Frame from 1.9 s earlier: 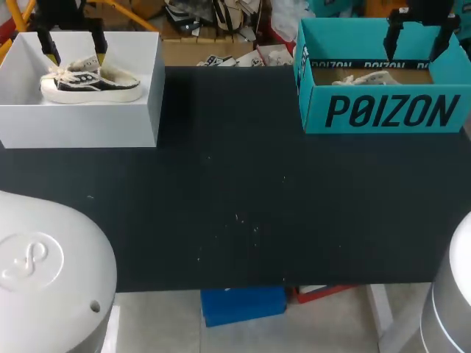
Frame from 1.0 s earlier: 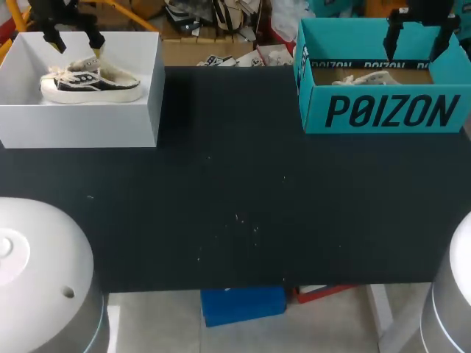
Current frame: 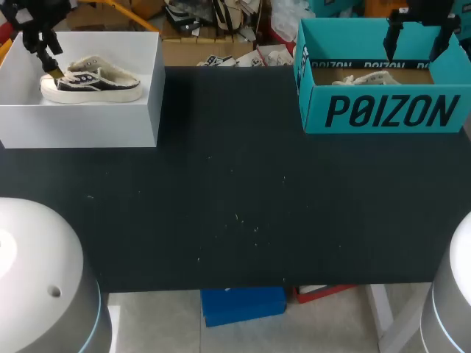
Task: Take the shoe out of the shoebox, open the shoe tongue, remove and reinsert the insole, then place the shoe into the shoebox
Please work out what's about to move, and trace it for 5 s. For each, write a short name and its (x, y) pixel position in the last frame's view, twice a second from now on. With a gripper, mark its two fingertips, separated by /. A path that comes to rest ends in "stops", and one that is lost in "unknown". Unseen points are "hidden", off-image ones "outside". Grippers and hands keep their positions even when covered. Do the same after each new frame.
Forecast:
black and white canvas sneaker: (91, 82) (91, 82) (91, 82) (91, 82) (91, 82) (91, 82) (91, 82) (92, 82) (92, 79) (90, 64) (105, 44)
robot's left gripper: (60, 56)/(60, 77) (68, 54)/(51, 75) (65, 57)/(54, 80) (71, 58)/(65, 81) (82, 65)/(77, 84) (88, 79)/(84, 92) (92, 86)/(89, 96) (89, 92)/(88, 94) (92, 86)/(92, 87) (88, 67)/(88, 68) (98, 40)/(97, 41)

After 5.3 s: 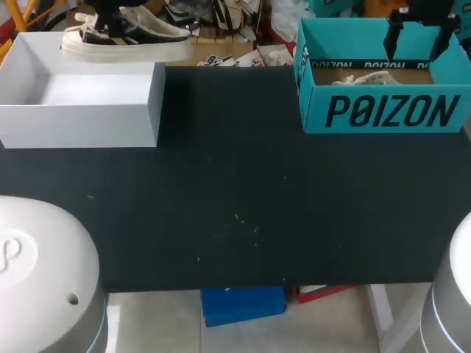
black and white canvas sneaker: (127, 38) (177, 99) (190, 138) (204, 171) (212, 188) (213, 193) stops
robot's left gripper: (125, 41)/(125, 42) (175, 100)/(175, 101) (195, 148)/(195, 149) (206, 174)/(206, 175) (215, 191)/(215, 192) (218, 202)/(217, 209) (227, 175)/(222, 206) (190, 154)/(185, 185) (160, 163)/(155, 194) (157, 163)/(150, 194) (158, 163)/(151, 193)

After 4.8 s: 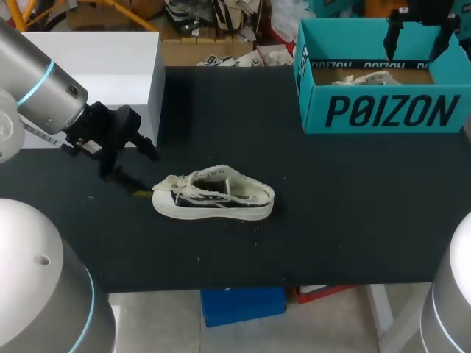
robot's right gripper: (391, 61)/(428, 60) (391, 61)/(428, 60) (374, 68)/(408, 58) (364, 75)/(386, 53) (369, 85)/(372, 56) (340, 106)/(325, 75) (329, 123)/(313, 91) (311, 134)/(303, 101) (289, 157)/(286, 121) (271, 182)/(272, 147) (267, 189)/(268, 154)

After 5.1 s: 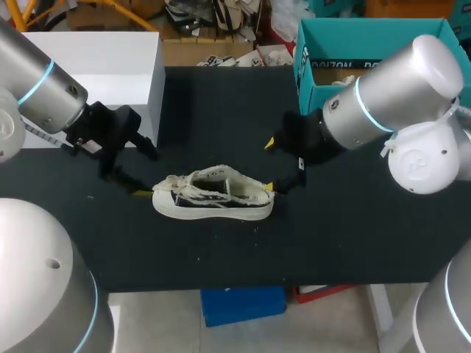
robot's left gripper: (158, 162)/(151, 193) (158, 162)/(151, 193) (158, 162)/(151, 193) (158, 162)/(151, 193) (158, 162)/(151, 193) (158, 162)/(151, 193) (158, 162)/(151, 193) (158, 160)/(161, 188) (162, 159)/(168, 185) (179, 153)/(200, 165) (178, 169)/(205, 171)
robot's right gripper: (265, 188)/(267, 154) (261, 199)/(265, 167) (256, 209)/(261, 177) (256, 209)/(260, 179) (252, 214)/(256, 185) (250, 217)/(254, 188) stops

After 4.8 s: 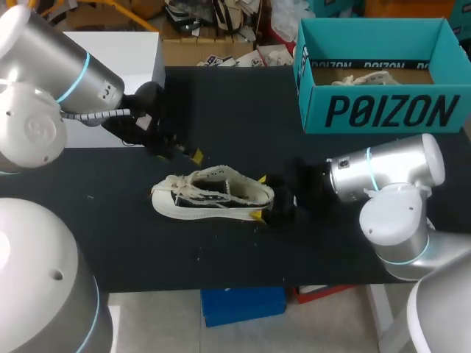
robot's left gripper: (176, 157)/(202, 159) (181, 166)/(214, 169) (186, 162)/(221, 171) (196, 169)/(233, 177) (200, 175)/(236, 187) (198, 180)/(232, 196) (201, 188)/(223, 199) (213, 190)/(214, 191) (210, 179)/(211, 179) (193, 171)/(194, 171) (178, 176)/(179, 176)

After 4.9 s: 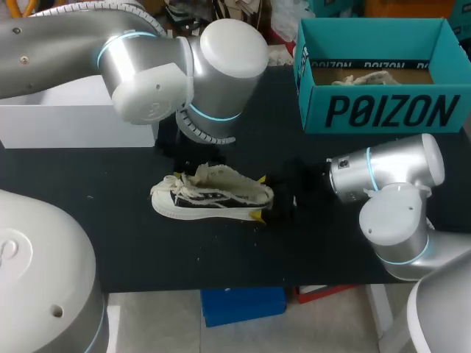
robot's left gripper: (180, 175)/(181, 175) (173, 180)/(174, 181) (167, 187)/(171, 187) (165, 170)/(195, 180) (188, 148)/(210, 164) (217, 155)/(218, 156) (219, 158)/(219, 158) (221, 170)/(221, 170) (223, 169)/(223, 169) (222, 183)/(222, 183) (222, 194)/(222, 194)

